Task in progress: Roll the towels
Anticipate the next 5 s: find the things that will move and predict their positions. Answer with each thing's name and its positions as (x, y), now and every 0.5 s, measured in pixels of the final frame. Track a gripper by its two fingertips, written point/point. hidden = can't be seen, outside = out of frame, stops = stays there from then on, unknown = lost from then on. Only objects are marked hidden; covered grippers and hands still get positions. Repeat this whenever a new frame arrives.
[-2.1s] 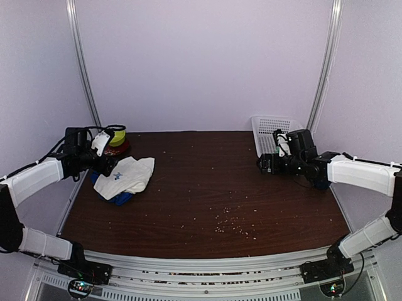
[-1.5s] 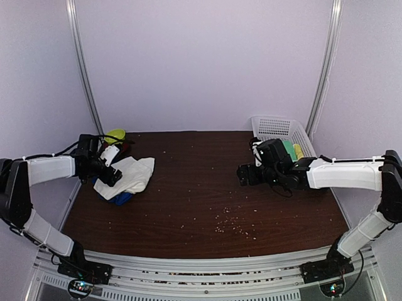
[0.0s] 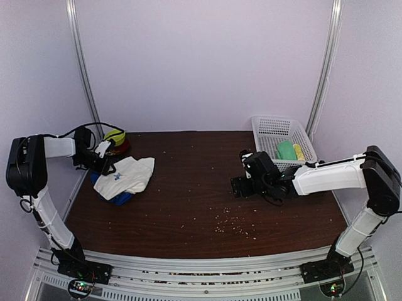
white towel with blue emblem: (125, 177) (125, 176) (128, 175) (136, 180) (134, 187) (134, 190) (135, 191) (135, 191) (153, 186) (172, 180) (192, 173)
robot's left gripper: (109, 168)/(115, 171) (112, 169)/(112, 169) (116, 154)/(116, 155) (138, 169)/(138, 169) (137, 190)/(137, 190) (135, 198)/(135, 199) (135, 201)/(135, 202) (136, 202)/(136, 203) (136, 195)/(136, 195) (127, 138)/(139, 162) (122, 157)/(133, 174)
robot's right gripper: (232, 185)/(255, 177) (231, 186)/(254, 178) (217, 190)/(239, 179) (178, 179)/(193, 159) (161, 198)/(168, 176) (161, 204)/(162, 190) (160, 202)/(161, 190) (159, 204)/(161, 198) (157, 195)/(157, 195) (197, 122)/(197, 122) (220, 144)/(220, 144)

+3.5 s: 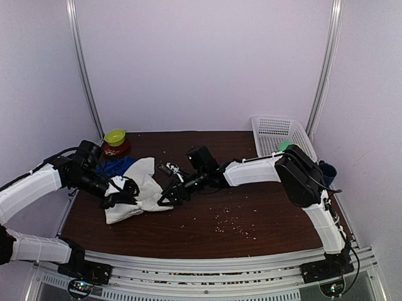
white towel with blue emblem: (135, 191) (154, 185) (173, 179) (192, 173) (197, 173) (194, 180) (187, 189) stops
robot's left gripper: (136, 202)/(136, 203) (137, 192)/(136, 194) (126, 137)/(138, 160) (121, 158)/(133, 175) (108, 165)/(118, 179) (115, 128)/(129, 147) (151, 142)/(152, 171) (168, 164)/(163, 188) (171, 175)/(167, 191) (173, 178)/(170, 188) (174, 181)/(173, 181)
robot's right gripper: (159, 203)/(160, 198) (158, 195)/(158, 195) (200, 118)/(200, 118) (220, 144)/(221, 144) (228, 139)/(228, 139) (205, 147)/(205, 147) (175, 180)/(175, 180) (171, 182)/(171, 182) (173, 184)/(173, 183) stops

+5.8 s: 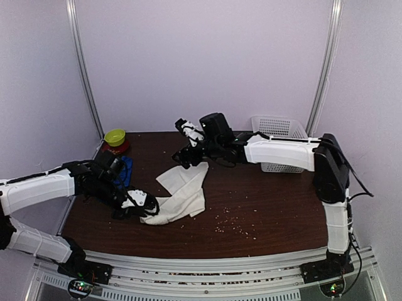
white towel with blue emblem: (180, 194) (180, 196) (180, 196) (180, 195) (180, 195) (181, 194) (181, 190) (172, 165) (173, 188) (174, 195) (175, 197)
robot's left gripper: (145, 215)/(145, 215) (147, 215)/(147, 215) (147, 217)/(147, 218) (147, 218)/(147, 218) (148, 216)/(148, 217) (148, 216)/(148, 217) (144, 195)/(144, 195) (124, 147)/(124, 148) (123, 155)/(123, 156) (123, 170)/(123, 170) (123, 176)/(123, 176)
robot's right gripper: (173, 158)/(188, 146) (175, 195)/(186, 183) (188, 177)/(203, 168) (200, 160)/(214, 159) (200, 166)/(212, 166) (201, 167)/(205, 167) (210, 167)/(210, 167) (235, 136)/(235, 136) (225, 152)/(226, 152) (213, 160)/(225, 158) (213, 154)/(227, 149)

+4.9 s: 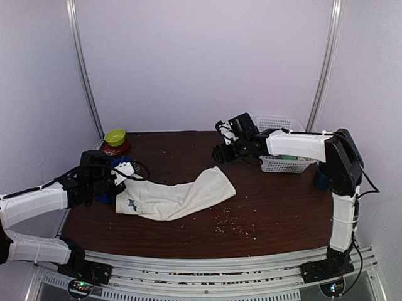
white towel with blue emblem: (175, 197) (175, 198) (175, 198) (176, 198) (186, 185) (203, 171) (205, 168) (206, 164) (199, 158) (199, 167) (199, 177)
white plastic basket: (283, 145) (283, 145) (283, 145) (283, 145) (283, 145) (288, 144) (290, 144) stops
rolled green towel: (286, 152) hidden hidden hidden (286, 152) (294, 151) (296, 150) (298, 150) (297, 150) hidden hidden
rolled yellow towel: (298, 152) hidden hidden hidden (298, 152) (305, 151) (308, 150) (310, 149) hidden hidden hidden
robot's left gripper: (123, 175)/(123, 176) (124, 177)/(124, 177) (124, 178)/(125, 178) (125, 178)/(125, 178) (135, 163)/(136, 164) (153, 154)/(153, 155) (156, 151)/(157, 151) (150, 142)/(150, 143) (133, 143)/(133, 143) (140, 164)/(140, 165) (145, 165)/(145, 165)
robot's right gripper: (214, 156)/(229, 150) (209, 171)/(220, 166) (209, 170)/(217, 167) (213, 170)/(214, 169) (240, 159)/(240, 159) (259, 148)/(259, 148) (265, 145)/(265, 145) (265, 138)/(265, 138) (263, 121)/(263, 121) (253, 141)/(253, 141) (249, 147)/(249, 147)

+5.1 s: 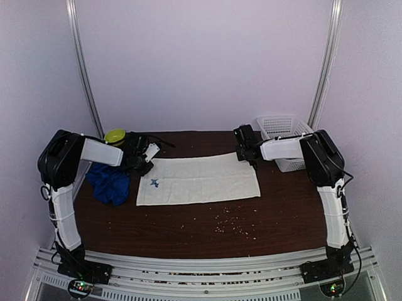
white towel with blue emblem: (199, 180) (193, 179) (190, 184) (191, 187) (191, 191) (190, 193) stops
robot's left gripper: (145, 163)/(145, 163) (140, 161)/(140, 162) (135, 171)/(135, 172) (135, 172)/(135, 172) (134, 179)/(134, 180) (133, 186)/(133, 186) (131, 183)/(131, 183) (130, 188)/(130, 188) (130, 196)/(130, 196) (130, 200)/(129, 205) (129, 204)/(128, 210)
robot's right gripper: (248, 149)/(248, 149) (247, 149)/(247, 149) (246, 161)/(246, 161) (249, 164)/(249, 164) (250, 167)/(250, 166) (247, 172)/(247, 172) (251, 174)/(251, 174) (251, 175)/(251, 175) (250, 185)/(250, 185) stops

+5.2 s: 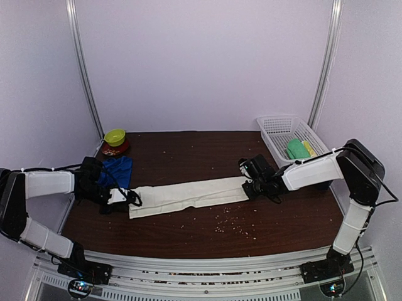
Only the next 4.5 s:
robot's left gripper: (128, 204)/(127, 211) (127, 194)/(124, 209) (128, 161)/(133, 174) (131, 167)/(139, 179) (133, 175)/(142, 189) (127, 175)/(137, 193) (123, 168)/(136, 187) (126, 180)/(137, 200) (126, 179)/(136, 199) (125, 168)/(134, 189)
robot's right gripper: (250, 186)/(252, 185) (248, 190)/(261, 182) (241, 168)/(260, 159) (231, 172)/(249, 166) (235, 173)/(253, 167) (237, 174)/(254, 168) (240, 169)/(257, 163) (241, 170)/(259, 163) (240, 173)/(258, 165) (242, 177)/(260, 168)

